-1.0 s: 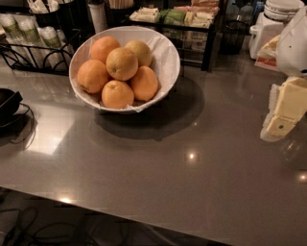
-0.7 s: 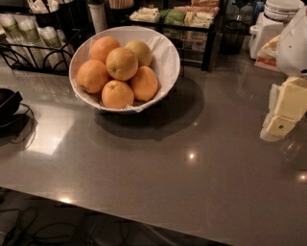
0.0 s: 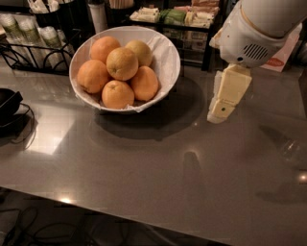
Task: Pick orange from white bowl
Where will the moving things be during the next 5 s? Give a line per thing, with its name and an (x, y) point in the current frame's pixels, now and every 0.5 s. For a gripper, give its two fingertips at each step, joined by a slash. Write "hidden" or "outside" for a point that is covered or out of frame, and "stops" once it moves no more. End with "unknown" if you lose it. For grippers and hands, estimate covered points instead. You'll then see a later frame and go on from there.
robot gripper with cream fingers: (213, 119)/(211, 44) (197, 111)/(198, 37) (181, 103)/(185, 31) (166, 95)/(172, 25) (151, 91)/(162, 21) (146, 89)/(157, 20) (141, 88)/(153, 22) (131, 88)/(142, 26) (126, 87)/(136, 29) (125, 83)/(132, 39) (125, 78)/(125, 49)

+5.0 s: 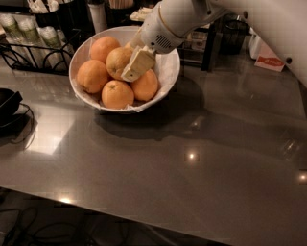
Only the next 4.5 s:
yellowish orange: (122, 63) (122, 63) (121, 63) (121, 63) (121, 63) (121, 63) (121, 63) (121, 63) (123, 61) (131, 49)
robot gripper with cream fingers: (125, 78)/(125, 49) (121, 79)/(122, 49) (116, 80)/(119, 50) (114, 81)/(117, 50) (114, 81)/(117, 50) (113, 80)/(117, 50) (113, 80)/(117, 49) (114, 80)/(117, 49) (116, 79)/(119, 48) (123, 70)/(128, 34)

